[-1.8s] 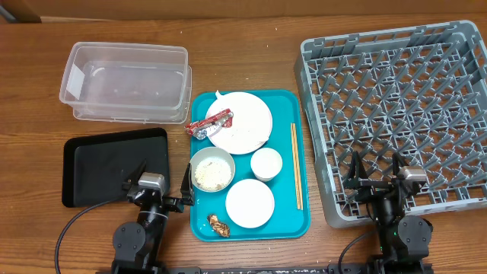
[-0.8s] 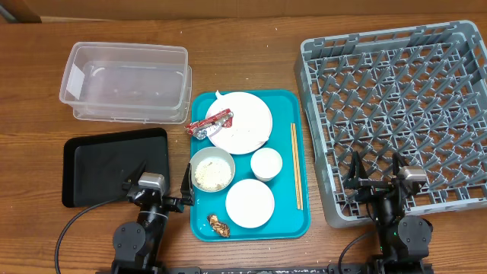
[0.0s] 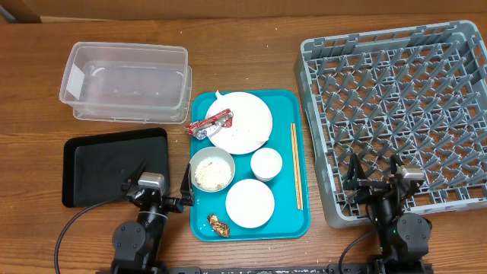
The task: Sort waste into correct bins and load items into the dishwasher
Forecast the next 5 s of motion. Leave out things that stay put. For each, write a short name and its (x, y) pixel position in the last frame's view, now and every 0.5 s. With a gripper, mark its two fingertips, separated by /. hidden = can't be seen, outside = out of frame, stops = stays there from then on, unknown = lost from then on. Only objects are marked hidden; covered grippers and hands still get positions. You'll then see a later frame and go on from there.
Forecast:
red foil wrapper: (210, 124) (210, 124) (211, 124) (213, 123) (200, 88) (190, 61) hidden (160, 93) (160, 93) (160, 93) hidden
white paper napkin: (237, 119) (237, 119) (237, 119) (237, 119) (237, 119) (237, 119) (237, 119) (238, 123) (233, 121) (183, 74) hidden
robot's left gripper: (148, 160)/(188, 165) (147, 152)/(188, 157) (164, 114)/(203, 121) (192, 123)/(223, 139) (201, 133)/(201, 133) (150, 71)/(154, 71) (178, 80)/(210, 85) (226, 118)/(254, 128) (236, 135)/(236, 135) (174, 73)/(175, 73) (136, 87)/(166, 84)
robot's right gripper: (352, 158)/(391, 158) (360, 152)/(402, 156) (355, 151)/(396, 156) stops

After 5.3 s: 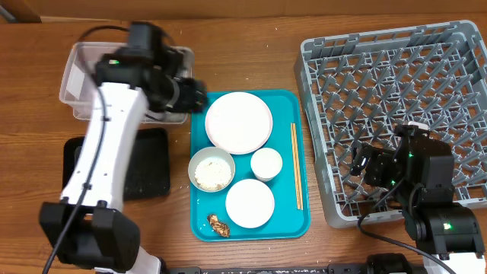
white cup: (266, 164) (266, 164) (267, 153) (273, 101) (299, 122) (317, 128) (331, 124) (364, 129) (427, 150) (452, 157) (454, 156)
robot's left gripper: (181, 103)/(208, 103) (248, 152)/(267, 159) (255, 151)/(255, 151) (262, 103)/(262, 103) (293, 122)/(293, 122) (301, 131)/(301, 131) (278, 135)/(292, 139) (169, 120)/(209, 121) (160, 120)/(202, 120) stops
robot's right gripper: (353, 152)/(394, 157) (353, 153)/(394, 158) (358, 151)/(399, 159) (314, 149)/(331, 126) (315, 157)/(318, 126) (316, 150)/(318, 128) (315, 140)/(321, 128) (405, 119)/(429, 130) (457, 148)/(478, 167) (441, 146)/(473, 177) (346, 129)/(384, 134)

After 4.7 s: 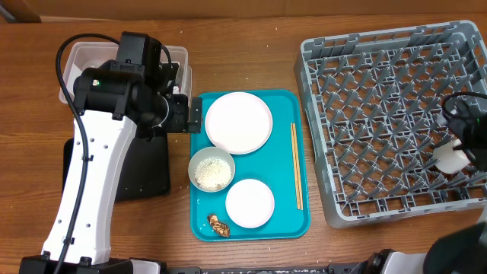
small pink bowl: (250, 203) (250, 203) (250, 203) (288, 140) (326, 76) (430, 59) (454, 69) hidden hidden (427, 90) (427, 90)
robot's left gripper: (160, 122)/(202, 121) (158, 124)/(200, 123) (154, 125)/(196, 122) (154, 126)/(196, 123) (154, 126)/(196, 123) (155, 123)/(197, 118) (155, 123)/(197, 119) (154, 124)/(196, 120) (185, 133)/(223, 135) (222, 163)/(254, 169) (235, 178)/(235, 178)
robot's right gripper: (433, 125)/(468, 154) (303, 156)/(338, 148) (265, 205)/(290, 194) (285, 195)/(285, 195) (366, 85)/(367, 85) outside (475, 95)/(476, 95) (412, 109)/(438, 113) (391, 108)/(432, 124) (376, 118)/(419, 133) (376, 120)/(419, 134)

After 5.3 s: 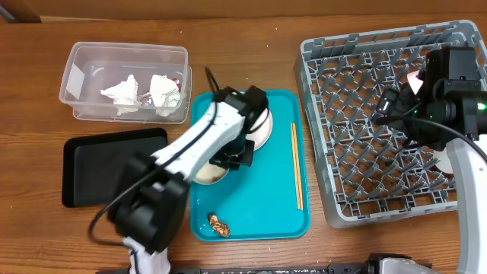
grey bowl: (208, 162) (167, 137) (150, 148) (146, 149) (146, 145) (145, 144) (145, 144) (177, 151) (217, 159) (257, 167) (265, 169)
white rice: (208, 167) (167, 143) (147, 166) (143, 176) (144, 176) (144, 177) (144, 176) (143, 175) stops
robot's left gripper: (228, 167)/(228, 167) (190, 133)/(191, 133) (159, 148)/(159, 148) (151, 148)/(151, 147) (152, 147)/(152, 147) (152, 147)/(152, 147) (148, 144)/(148, 144) (187, 142)/(187, 142) (267, 176)/(267, 176) (257, 171)/(271, 177) (189, 144)/(217, 141)
robot's right gripper: (376, 120)/(419, 134) (378, 120)/(421, 134) (378, 120)/(421, 134) (378, 120)/(421, 134) (378, 120)/(421, 134) (379, 120)/(422, 134) (379, 120)/(422, 134) (379, 122)/(422, 136) (379, 124)/(422, 138) (365, 124)/(407, 136) (294, 159)/(325, 155)

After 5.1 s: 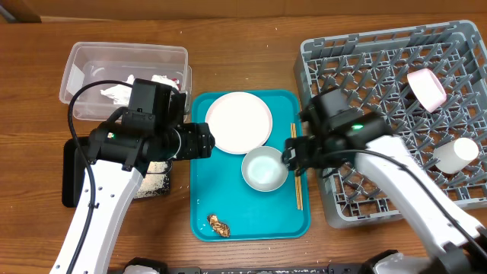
grey bowl: (265, 169) (270, 161) (327, 105) (414, 37) (419, 49) (403, 56) hidden hidden (377, 77) (377, 77) hidden
large pale pink plate: (238, 123) (238, 123) (238, 123) (238, 123) (238, 123) (238, 123) (238, 123) (238, 123) (239, 124) (255, 104) (341, 48)
robot's left gripper: (185, 145)/(213, 142) (184, 145)/(213, 142) (184, 144)/(214, 141) (183, 143)/(214, 139) (183, 143)/(214, 139) (182, 144)/(215, 140) (182, 137)/(215, 134) (172, 158)/(208, 153) (168, 160)/(206, 153) stops
robot's right gripper: (283, 166)/(311, 161) (289, 178)/(290, 178) (337, 106)/(337, 106) (462, 52)/(462, 52) (432, 73)/(432, 73) (386, 90)/(400, 89) (374, 103)/(399, 107) (285, 115)/(307, 111) (267, 131)/(283, 129) (283, 130)/(283, 130) (397, 54)/(397, 54)

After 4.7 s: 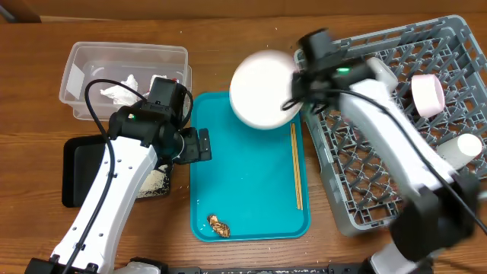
large pale pink plate: (266, 90) (366, 42) (361, 76) (351, 84) (353, 91) stops
robot's left gripper: (168, 159)/(206, 152) (168, 159)/(206, 152) (168, 158)/(206, 151) (168, 159)/(207, 152) (194, 203)/(232, 199) (207, 236)/(237, 230) (218, 230)/(220, 230) (178, 182)/(179, 181) (138, 171)/(140, 170) (137, 175)/(154, 163) (139, 177)/(160, 164)
robot's right gripper: (309, 91)/(309, 91) (410, 67)/(410, 67) (383, 96)/(384, 97) (378, 99)/(413, 109) (398, 122)/(433, 140) (391, 124)/(426, 143) (390, 125)/(425, 144) (390, 127)/(426, 145) (378, 130)/(409, 142) (334, 118)/(334, 118) (295, 115)/(295, 115)

